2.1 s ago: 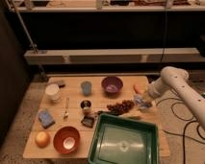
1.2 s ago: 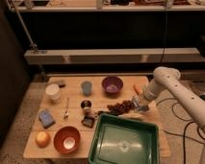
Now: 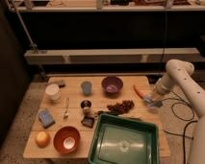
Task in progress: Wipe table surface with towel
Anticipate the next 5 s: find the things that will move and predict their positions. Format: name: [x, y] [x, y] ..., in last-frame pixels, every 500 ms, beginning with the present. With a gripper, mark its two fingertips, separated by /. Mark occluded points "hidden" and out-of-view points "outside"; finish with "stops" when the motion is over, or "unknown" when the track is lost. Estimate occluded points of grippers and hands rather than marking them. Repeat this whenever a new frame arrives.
blue towel: [152, 103] [148, 106] [144, 109] [143, 112] [150, 111] [152, 103] [147, 100] [147, 106] [147, 111] [146, 110] [146, 105]
robot's right gripper: [152, 99]/[152, 98] [146, 97]/[145, 96] [140, 103]/[140, 102] [141, 110]/[141, 109] [152, 107]/[151, 106] [152, 98]/[152, 97] [144, 95]/[144, 94] [141, 102]/[140, 101] [143, 110]/[142, 109] [152, 107]/[151, 106] [152, 98]/[151, 97]

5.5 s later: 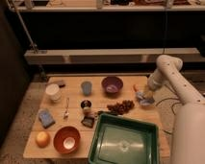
blue towel: [145, 99] [144, 106] [143, 113] [152, 110] [152, 100] [145, 101] [143, 108] [146, 108] [149, 104] [148, 103] [142, 108]
robot's right gripper: [144, 96]/[144, 95] [141, 103]/[140, 102] [143, 110]/[143, 109] [151, 107]/[151, 106] [151, 97]/[151, 96] [144, 97]/[144, 96] [141, 107]/[140, 106] [149, 108]/[149, 107] [153, 101]/[152, 100] [147, 98]/[146, 97] [141, 106]/[140, 105]

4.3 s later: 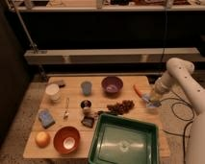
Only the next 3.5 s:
blue towel: [151, 101] [145, 106] [143, 111] [148, 112] [150, 105] [145, 103] [142, 106] [145, 110]
robot's right gripper: [151, 98]/[150, 97] [144, 101]/[143, 100] [141, 108]/[140, 107] [149, 110]/[148, 109] [151, 101]/[150, 100] [144, 98]/[144, 97] [140, 103]/[139, 102] [142, 108]/[142, 107]

